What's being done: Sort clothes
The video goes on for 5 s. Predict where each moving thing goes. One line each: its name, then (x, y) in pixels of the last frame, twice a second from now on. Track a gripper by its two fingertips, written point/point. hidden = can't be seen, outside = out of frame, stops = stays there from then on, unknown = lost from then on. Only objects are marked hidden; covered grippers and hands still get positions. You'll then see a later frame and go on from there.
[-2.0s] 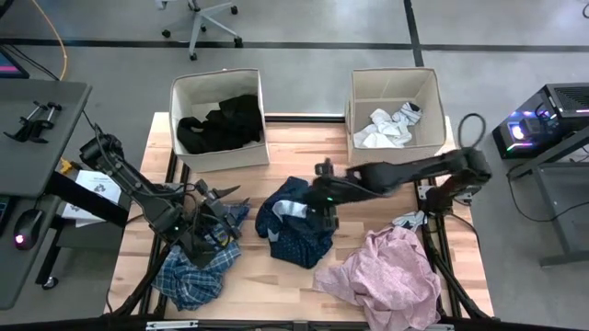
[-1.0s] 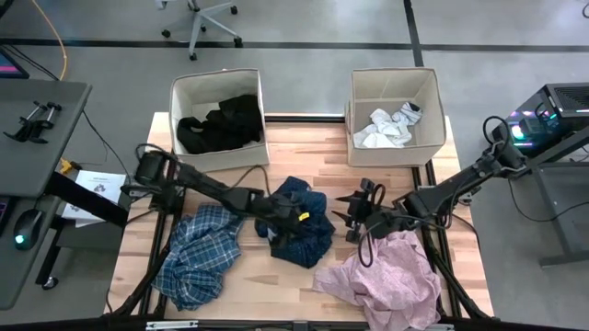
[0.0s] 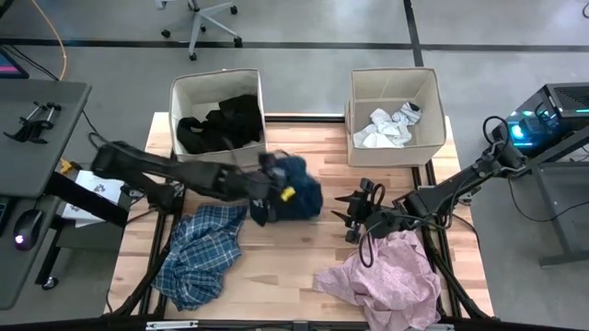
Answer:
navy dotted shirt: (287, 190) (235, 97) (229, 113) (224, 126) (224, 126) (224, 125) (225, 125) stops
blue plaid shirt: (199, 257) (199, 257) (199, 257) (199, 257) (199, 257) (199, 257) (199, 257) (200, 256) (207, 255) (214, 255) (227, 251)
robot's left gripper: (291, 183)/(291, 184) (208, 38)/(209, 39) (221, 40)/(221, 42) (231, 109)/(232, 111) (225, 111)/(230, 118) (209, 108)/(217, 115) (211, 124)/(216, 128) (207, 114)/(211, 117) (226, 170)/(228, 175) (193, 228)/(196, 232) (256, 232)/(258, 235)
robot's right gripper: (332, 210)/(335, 200) (331, 208)/(334, 197) (331, 206)/(334, 195) (331, 206)/(335, 195) (331, 207)/(335, 196) (331, 205)/(334, 194) (330, 202)/(334, 191) (329, 202)/(333, 191) (291, 220)/(290, 209) (262, 224)/(259, 207) (302, 217)/(301, 201)

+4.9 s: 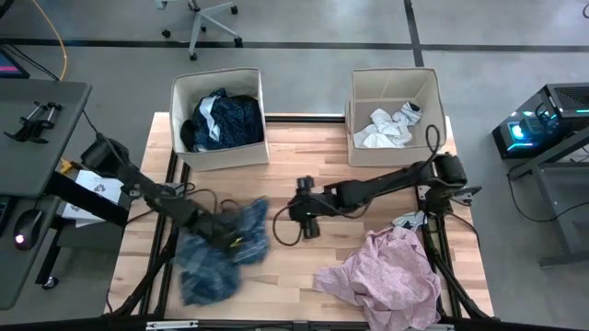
blue plaid shirt: (219, 254) (261, 238) (279, 232) (287, 227) (298, 186) (309, 137) (305, 140) (296, 181) (301, 239) (299, 231) (298, 223)
robot's left gripper: (235, 242)/(238, 245) (293, 211)/(294, 216) (246, 207)/(248, 212) (240, 208)/(243, 213) (239, 208)/(242, 213) (241, 201)/(244, 206) (235, 161)/(242, 169) (259, 172)/(265, 192) (257, 170)/(264, 189) (261, 186)/(267, 204) (301, 187)/(304, 204)
robot's right gripper: (294, 218)/(293, 202) (303, 217)/(303, 201) (270, 234)/(267, 218) (275, 230)/(275, 226) (303, 177)/(303, 177) (351, 100)/(351, 100) (300, 107)/(300, 107) (309, 194)/(309, 194) (289, 211)/(289, 211) (298, 175)/(298, 165) (332, 184)/(336, 171)

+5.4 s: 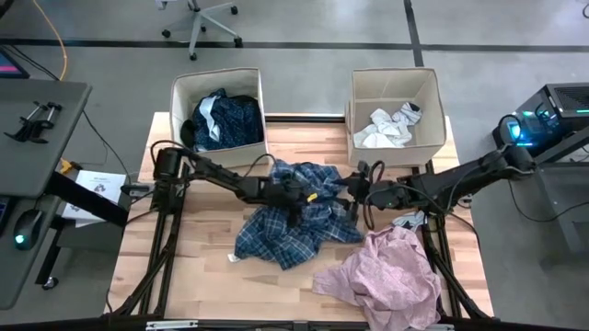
blue plaid shirt: (296, 216) (287, 205) (273, 187) (251, 158) (230, 129) (220, 120) stops
robot's left gripper: (306, 196)/(307, 211) (292, 208)/(292, 209) (271, 133)/(272, 133) (215, 68)/(216, 68) (219, 115)/(219, 116) (219, 124)/(224, 128) (222, 91)/(230, 97) (239, 124)/(244, 128) (232, 104)/(237, 108) (227, 130)/(232, 133) (235, 110)/(240, 114)
robot's right gripper: (329, 196)/(332, 183) (328, 197)/(332, 184) (327, 199)/(330, 186) (327, 199)/(330, 186) (327, 200)/(330, 187) (327, 201)/(330, 187) (327, 201)/(330, 187) (327, 201)/(329, 188) (327, 200)/(330, 187) (328, 199)/(331, 186) (348, 215)/(348, 200)

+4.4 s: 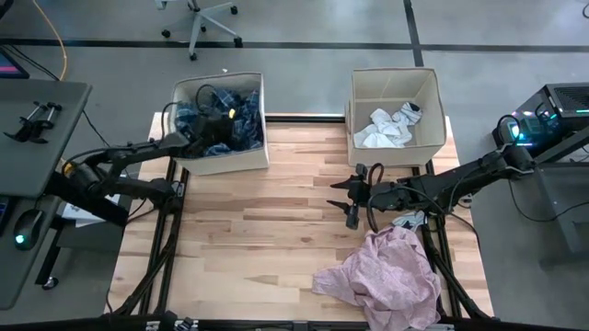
pink shirt: (387, 279) (387, 279) (387, 279) (371, 265) (351, 248) (364, 171) (393, 100) (391, 105) (387, 125) stops
robot's left gripper: (227, 130)/(232, 133) (234, 112)/(239, 116) (243, 130)/(245, 136) (251, 145)/(254, 151) (256, 147)/(259, 153) stops
robot's right gripper: (328, 201)/(330, 187) (339, 208)/(338, 194) (383, 265)/(387, 249) (378, 270)/(382, 256) (359, 242)/(359, 240) (367, 167)/(367, 166) (439, 52)/(440, 52) (406, 79)/(406, 79) (396, 138)/(397, 137) (403, 125)/(411, 118) (391, 162)/(398, 152)

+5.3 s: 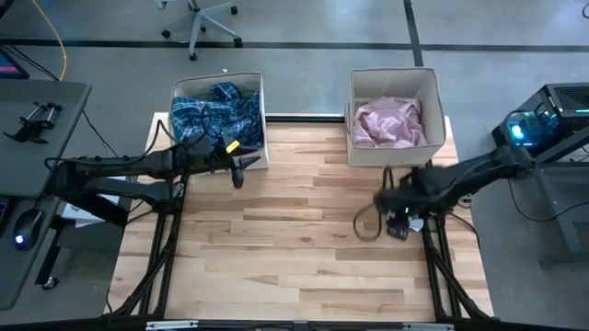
pink shirt: (388, 124) (388, 124) (388, 124) (388, 124) (388, 124) (388, 124) (388, 124) (388, 125) (382, 143) (377, 152) (376, 149)
white striped sock: (404, 219) (404, 219) (368, 212) (312, 198) (313, 192) (330, 178) (363, 118) (374, 116) (368, 128) stops
beige fabric bin: (395, 117) (395, 117) (395, 117) (395, 117) (395, 117) (395, 117) (395, 117) (395, 117) (390, 132) (385, 142) (383, 141)
robot's left gripper: (258, 150)/(260, 156) (260, 157)/(262, 164) (263, 161)/(265, 167) (283, 189)/(282, 196) (300, 200)/(299, 210) (309, 194)/(310, 207) (309, 195)/(310, 206) (308, 195)/(309, 206) (297, 185)/(298, 196) stops
robot's right gripper: (395, 223)/(398, 213) (395, 223)/(401, 215) (366, 218)/(366, 217) (316, 204)/(316, 203) (315, 198)/(315, 198) (325, 195)/(325, 195) (372, 108)/(372, 108) (394, 107)/(405, 100) (381, 164)/(388, 156) (380, 164)/(385, 153) (360, 223)/(360, 212)

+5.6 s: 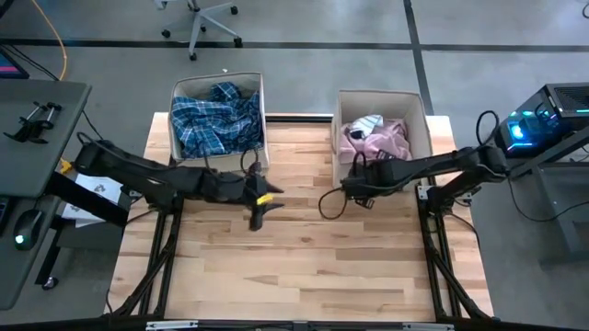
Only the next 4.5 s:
blue plaid shirt: (217, 120) (217, 120) (218, 124) (222, 137) (220, 138) (216, 138) (214, 137) stops
beige fabric bin: (219, 123) (219, 123) (220, 127) (223, 141) (222, 147) (218, 149) (217, 147) (217, 145) stops
robot's left gripper: (285, 193)/(286, 204) (244, 186)/(247, 194) (234, 154)/(237, 162) (240, 188)/(240, 189) (236, 175)/(236, 175) (233, 163)/(233, 163) (221, 164)/(221, 166) (227, 168)/(229, 178) (225, 195)/(227, 202) (230, 192)/(233, 199)
robot's right gripper: (369, 180)/(373, 172) (334, 193)/(336, 183) (333, 196)/(335, 187) (333, 197)/(335, 187) (332, 197)/(335, 187) (334, 197)/(336, 188) (335, 199)/(337, 190) (347, 214)/(347, 204) (362, 195)/(365, 187) (360, 210)/(361, 201)

